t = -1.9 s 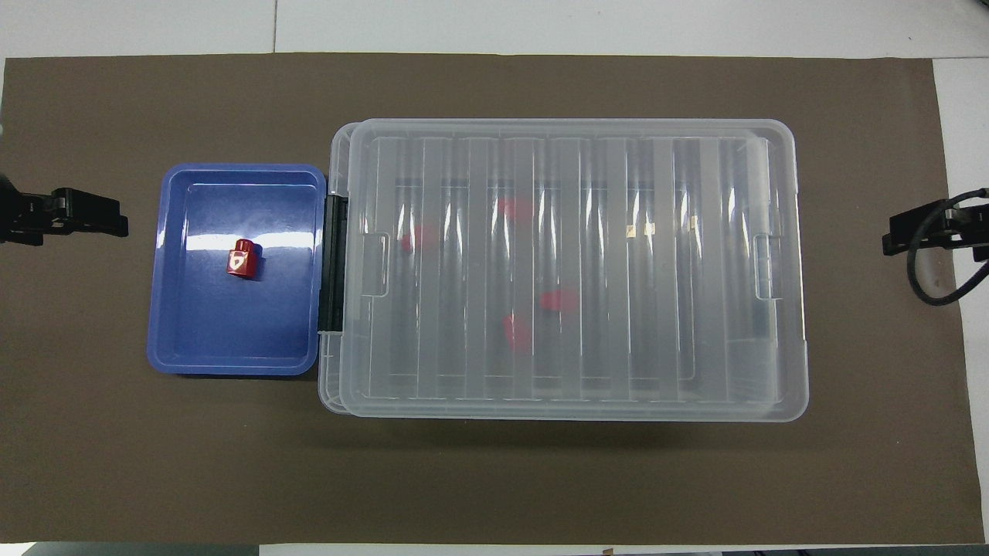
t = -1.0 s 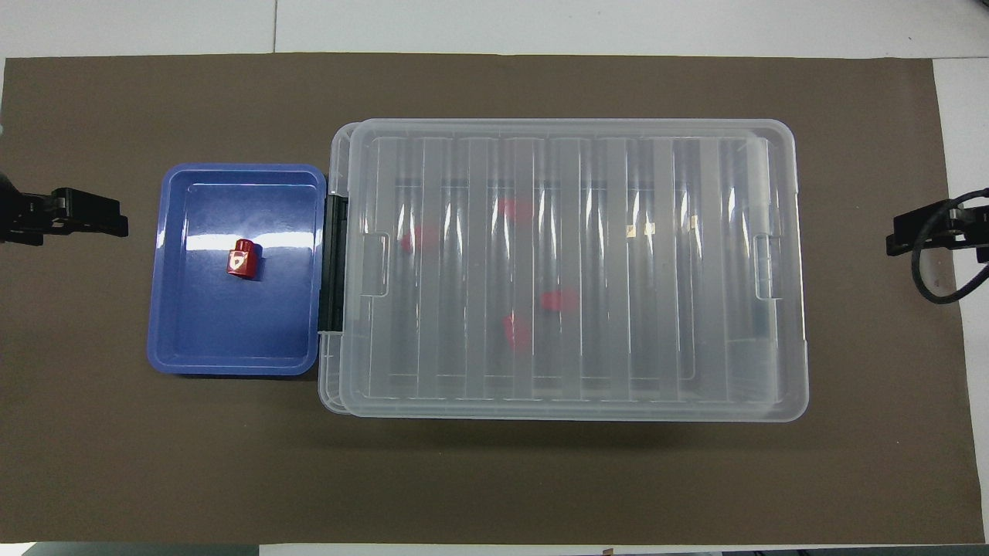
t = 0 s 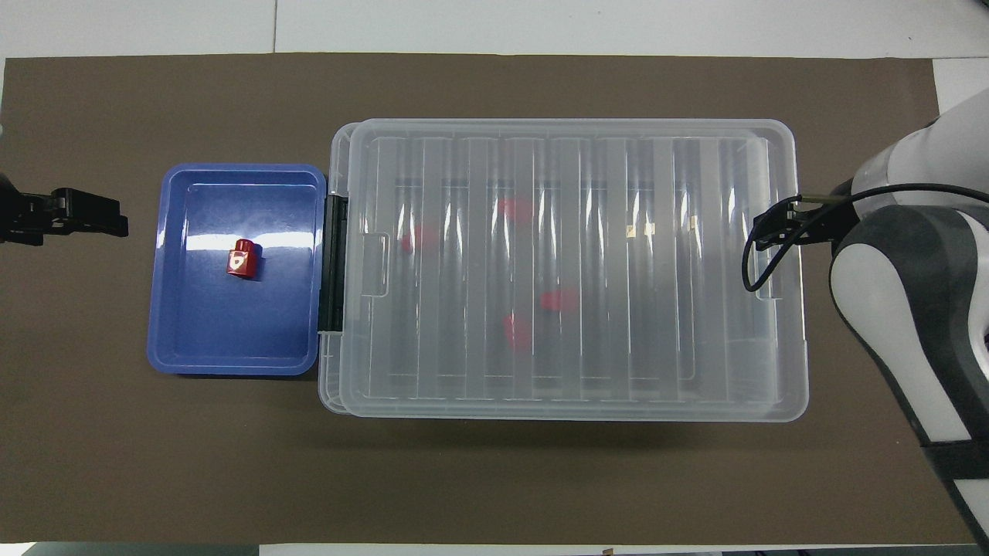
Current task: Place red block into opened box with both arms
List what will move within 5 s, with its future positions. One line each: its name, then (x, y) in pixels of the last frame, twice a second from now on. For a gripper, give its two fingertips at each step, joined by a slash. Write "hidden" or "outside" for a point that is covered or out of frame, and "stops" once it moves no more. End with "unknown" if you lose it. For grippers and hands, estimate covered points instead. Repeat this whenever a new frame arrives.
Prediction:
clear plastic lid: (573, 267) (573, 267) (581, 267) (608, 268) (640, 269) (669, 271) (702, 272) (719, 272) stops
robot's left gripper: (113, 223)/(33, 233) (113, 223)/(33, 233) (113, 223)/(33, 233) (113, 223)/(33, 233) (113, 223)/(33, 233) (115, 223)/(34, 233) (121, 224)/(41, 233) (177, 228)/(108, 235) (237, 238)/(180, 243) (260, 255)/(208, 260) (253, 263)/(234, 264)
robot's right gripper: (833, 248)/(764, 243) (826, 268)/(759, 264) (855, 279)/(789, 275) (893, 278)/(828, 276) (916, 278)/(851, 275) (948, 281)/(883, 280) (985, 285)/(919, 286) outside/(936, 285) outside/(938, 284) outside/(954, 263) outside/(945, 260)

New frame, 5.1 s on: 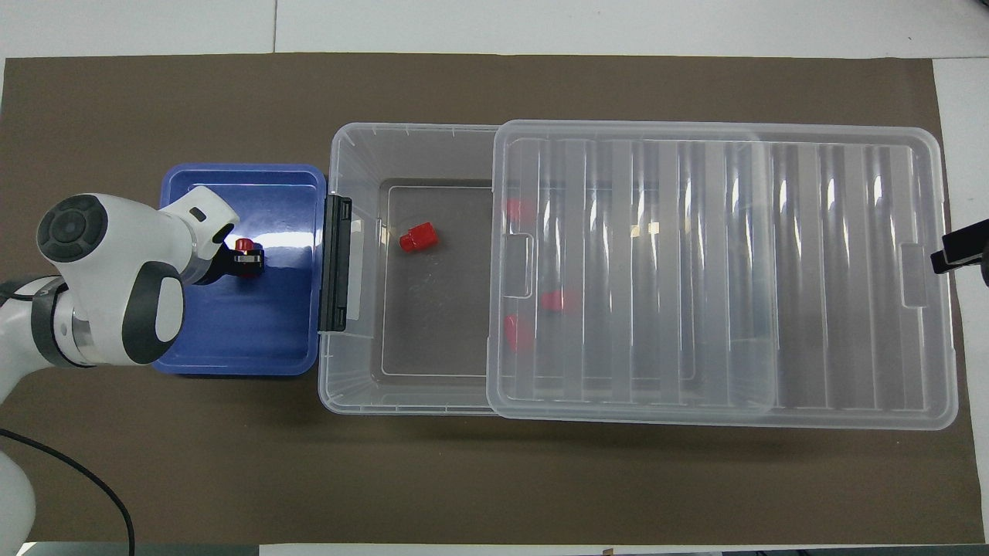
red block: (244, 256) (218, 235) (190, 217) (335, 242) hidden hidden (427, 298) stops
robot's left gripper: (254, 263)/(235, 264) (229, 243)/(208, 245) (199, 229)/(174, 232) (348, 256)/(323, 260) (423, 276)/(401, 280) (429, 293)/(408, 297) (445, 293)/(396, 302) (446, 285)/(391, 296) (427, 278)/(365, 292) (350, 255)/(283, 269) (246, 229)/(179, 242)
robot's right gripper: outside/(942, 263) (976, 259)/(890, 256) (987, 255)/(902, 251) outside/(904, 251) outside/(906, 251) outside/(906, 251) outside/(906, 251) outside/(906, 251) outside/(910, 252) outside/(972, 260) outside

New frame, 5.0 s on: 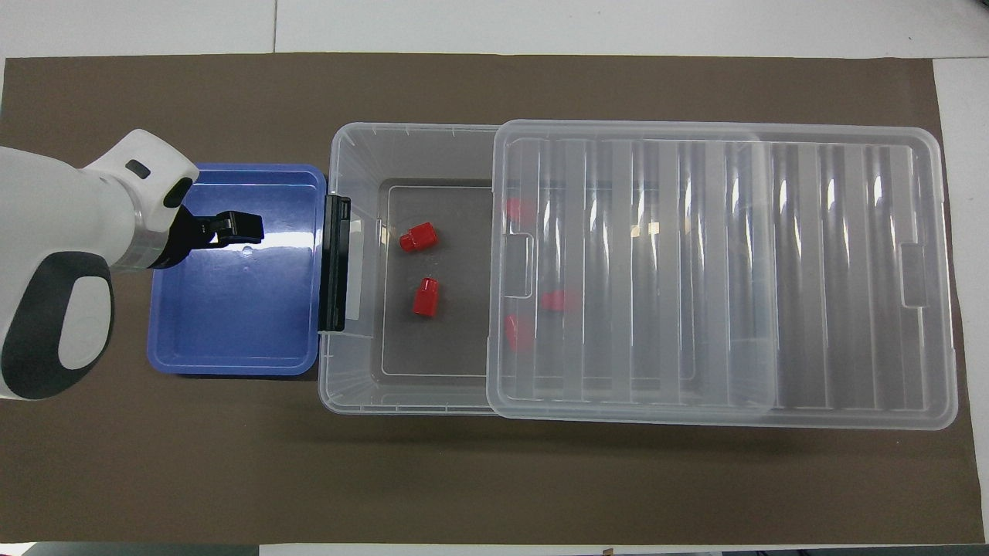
clear plastic lid: (720, 272) (720, 272) (707, 272) (658, 270) (624, 267) (592, 267) (589, 267) (587, 267) (575, 267) stops
robot's left gripper: (250, 230)/(183, 243) (181, 205)/(107, 222) (142, 204)/(62, 219) (143, 206)/(63, 220) (145, 209)/(65, 224) (145, 209)/(65, 224) (145, 209)/(65, 224) (145, 210)/(65, 224) (145, 214)/(65, 224) (146, 217)/(65, 224) (147, 225)/(67, 231)
robot's right gripper: outside (972, 282)/(971, 282) (942, 280)/(941, 280) (886, 278)/(885, 278) (849, 271)/(848, 271) (815, 271)/(814, 271) (813, 271)/(813, 271) (811, 271)/(811, 271) (801, 271)/(800, 271) (817, 264)/(817, 264) (914, 265)/(913, 264)

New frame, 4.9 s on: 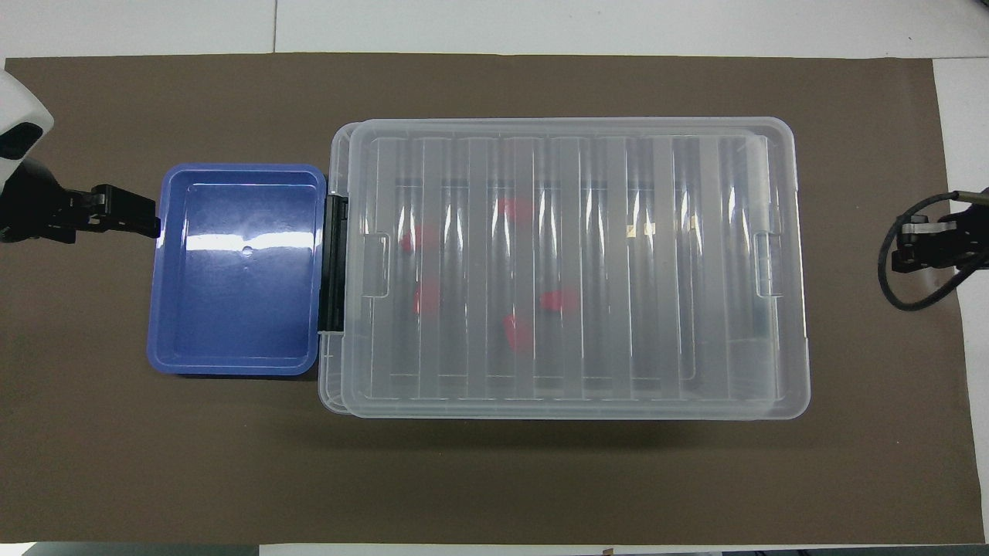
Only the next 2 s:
robot's right gripper: (904, 262)/(903, 262) (941, 277)/(896, 269) (959, 277)/(876, 262) (969, 267)/(884, 255) (974, 264)/(888, 253)

